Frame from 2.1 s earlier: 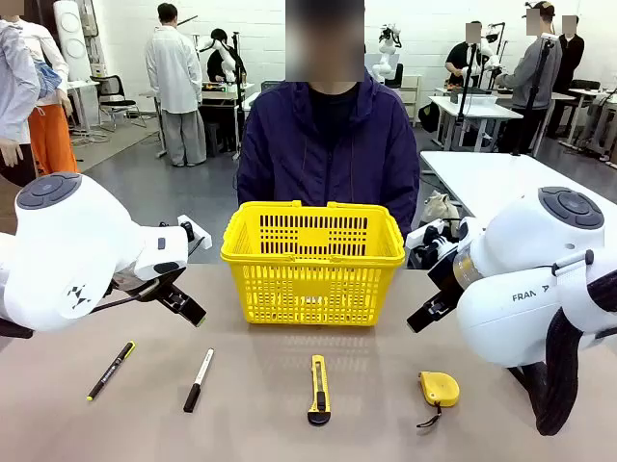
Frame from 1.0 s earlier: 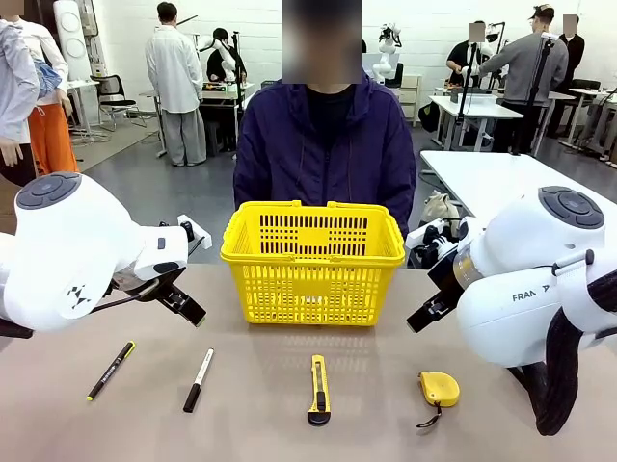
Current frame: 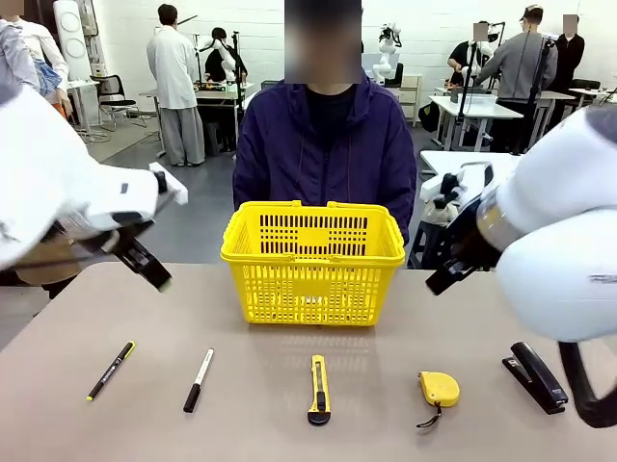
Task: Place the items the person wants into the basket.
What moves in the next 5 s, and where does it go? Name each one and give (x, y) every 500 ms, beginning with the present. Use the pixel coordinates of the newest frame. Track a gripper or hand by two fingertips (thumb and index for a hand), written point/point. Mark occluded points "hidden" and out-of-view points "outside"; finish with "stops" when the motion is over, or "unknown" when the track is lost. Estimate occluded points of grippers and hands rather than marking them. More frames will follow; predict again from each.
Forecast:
hand on the right: outside outside outside outside outside (408, 254)/(416, 261) (412, 266)/(423, 280) (418, 280)/(431, 304) (423, 295)/(439, 328) (421, 292)/(439, 323) (423, 290)/(441, 321)
robot's left gripper: (169, 290)/(137, 262) (134, 217)/(98, 186) (135, 209)/(100, 178) (124, 206)/(95, 184) (25, 191)/(16, 190) outside outside stops
robot's right gripper: (466, 266)/(430, 291) (538, 221)/(490, 257) (543, 210)/(494, 248) (543, 212)/(506, 241) outside outside outside outside outside outside outside

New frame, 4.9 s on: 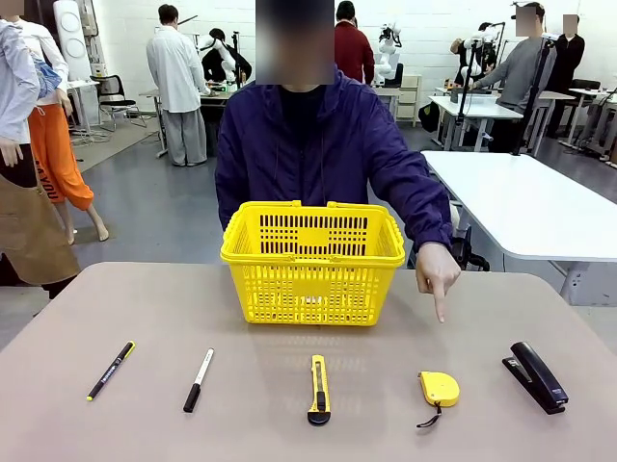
hand on the right: (423, 291)/(443, 321) (420, 290)/(437, 321) (422, 291)/(438, 322) (422, 291)/(437, 324) (421, 291)/(435, 323) (422, 289)/(436, 320) (422, 289)/(436, 320) (421, 288)/(434, 317) (418, 280)/(431, 302) (414, 272)/(427, 286) (403, 256)/(410, 261)
robot's right gripper: outside (568, 274)/(548, 285) (523, 302)/(485, 317) (514, 290)/(473, 305) (513, 291)/(473, 305) (493, 312)/(448, 323) (466, 346)/(417, 349) (472, 366)/(422, 370) (467, 382)/(418, 385) (464, 386)/(416, 389) (463, 387)/(416, 390)

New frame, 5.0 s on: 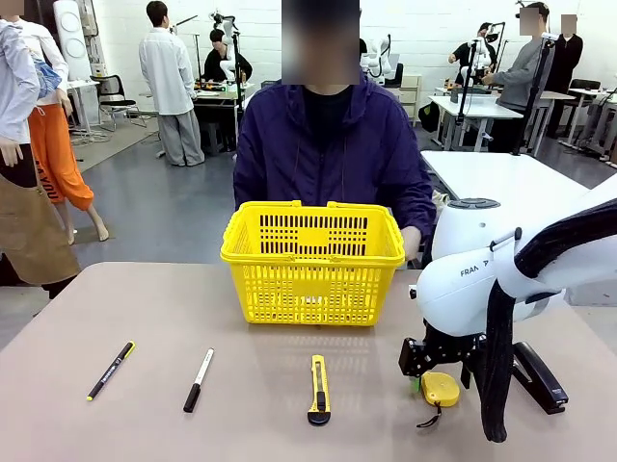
yellow tape measure: (440, 389) (442, 390) (441, 388) (455, 316) (451, 226) (433, 217) (415, 208) (388, 211) (347, 231) (332, 244) (322, 295)
robot's right gripper: (463, 387)/(416, 390) (441, 391)/(433, 392) (450, 386)/(423, 388) (467, 316)/(431, 319) (466, 223)/(426, 228) (460, 217)/(420, 222) (457, 215)/(418, 220) (381, 189)/(355, 198) (335, 213)/(315, 223) (333, 241)/(315, 251) (334, 241)/(314, 253)

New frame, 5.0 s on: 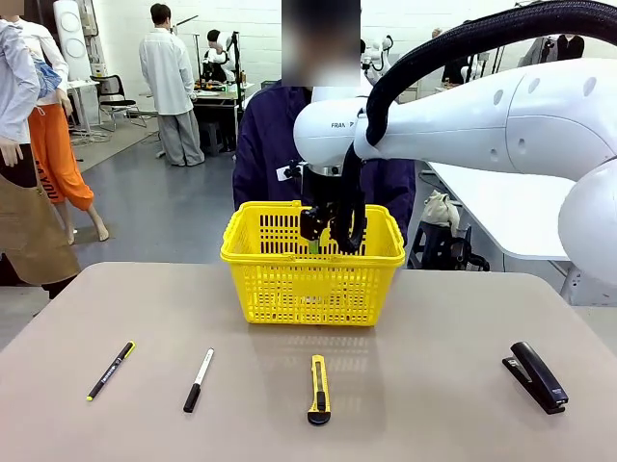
robot's right gripper: (334, 241)/(314, 253) (335, 236)/(310, 251) (346, 218)/(319, 234) (458, 191)/(416, 216) (531, 238)/(481, 253) (530, 241)/(479, 254) (529, 240)/(479, 253) (529, 240)/(479, 253) (530, 239)/(480, 252) outside/(613, 208) outside

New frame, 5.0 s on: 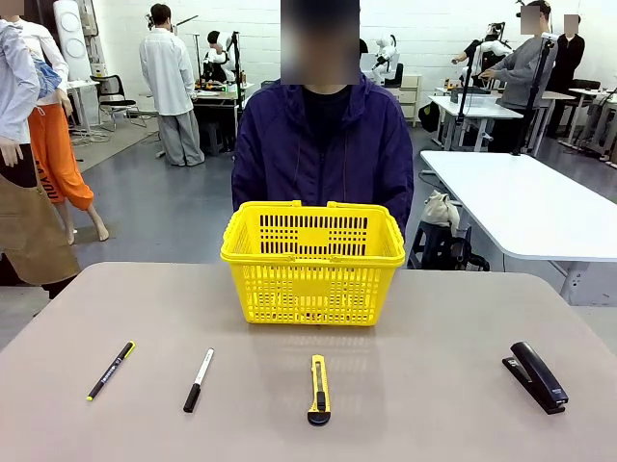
hand on the left: outside outside outside (195, 257)/(184, 271) (142, 280)/(123, 310) (139, 287)/(120, 319) (143, 285)/(125, 317) (150, 277)/(133, 307) (159, 268)/(140, 298) (161, 263)/(142, 291) (162, 263)/(142, 291)
robot's left gripper: outside outside outside outside outside outside (46, 272)/(27, 250) (86, 329)/(47, 303) (89, 333)/(50, 308) (89, 333)/(50, 309) (117, 336)/(74, 318)

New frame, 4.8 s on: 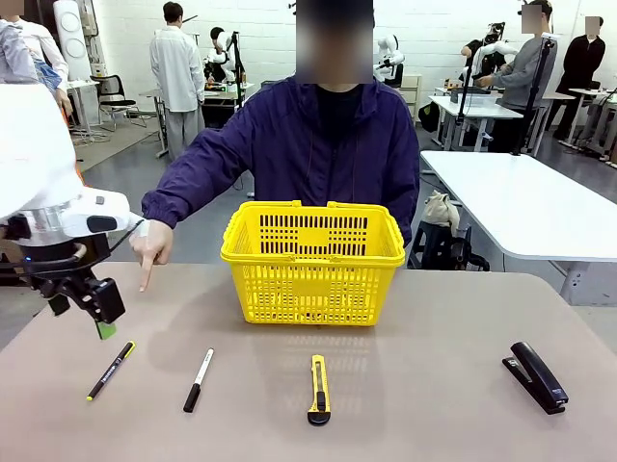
black and yellow highlighter pen: (111, 371) (111, 371) (111, 371) (111, 371) (111, 371) (112, 372) (112, 373) (87, 346) (49, 297) (40, 238) (104, 224)
hand on the left: (161, 263)/(142, 291) (163, 264)/(143, 292) (164, 264)/(145, 293) (169, 261)/(151, 285) (177, 255)/(161, 271) (184, 249)/(170, 257) (190, 244)/(177, 246) outside outside outside outside
robot's left gripper: (102, 335)/(61, 313) (131, 340)/(87, 324) (133, 352)/(91, 340) (137, 365)/(96, 354) (133, 373)/(107, 367) (130, 368)/(112, 363) (123, 365)/(118, 364) (119, 364)/(114, 363) (64, 291)/(58, 288) (43, 234)/(36, 232) (45, 235)/(38, 233)

